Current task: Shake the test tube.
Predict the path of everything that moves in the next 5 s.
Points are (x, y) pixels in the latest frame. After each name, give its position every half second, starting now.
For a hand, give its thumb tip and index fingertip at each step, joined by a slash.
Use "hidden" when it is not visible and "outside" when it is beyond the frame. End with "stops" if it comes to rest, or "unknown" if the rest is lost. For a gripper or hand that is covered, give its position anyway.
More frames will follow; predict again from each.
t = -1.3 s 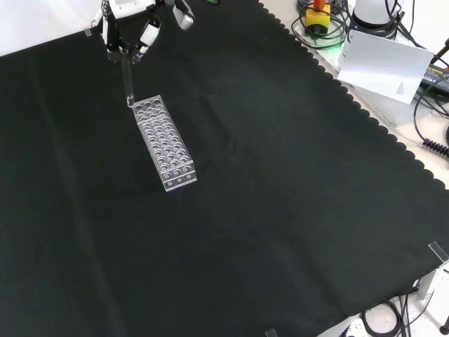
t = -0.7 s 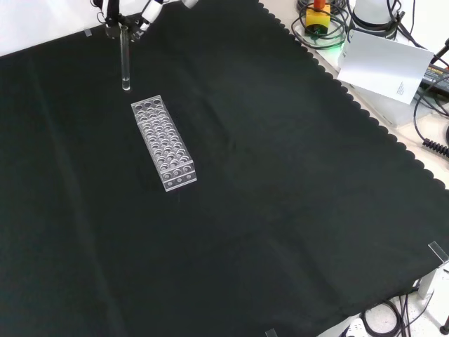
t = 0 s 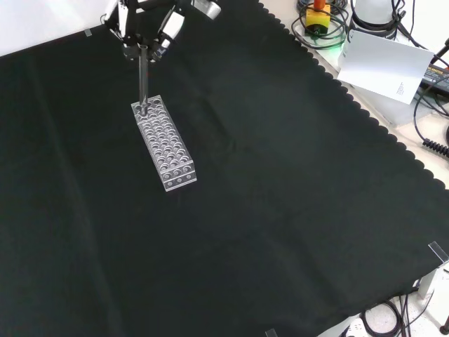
clear glass test tube: (143, 80) (140, 74) (129, 46) (130, 55) (131, 64) (134, 80) (133, 88) (122, 64) (111, 30) (113, 36) (115, 41)
black and white robot hand: (152, 58)/(135, 54) (149, 53)/(131, 48) (138, 29)/(121, 24) (139, 37)/(122, 32) (140, 45)/(123, 40) (142, 59)/(125, 54) (141, 66)/(123, 61) (131, 44)/(113, 39) (120, 12)/(103, 5) (122, 18)/(105, 12) (123, 23)/(107, 17)

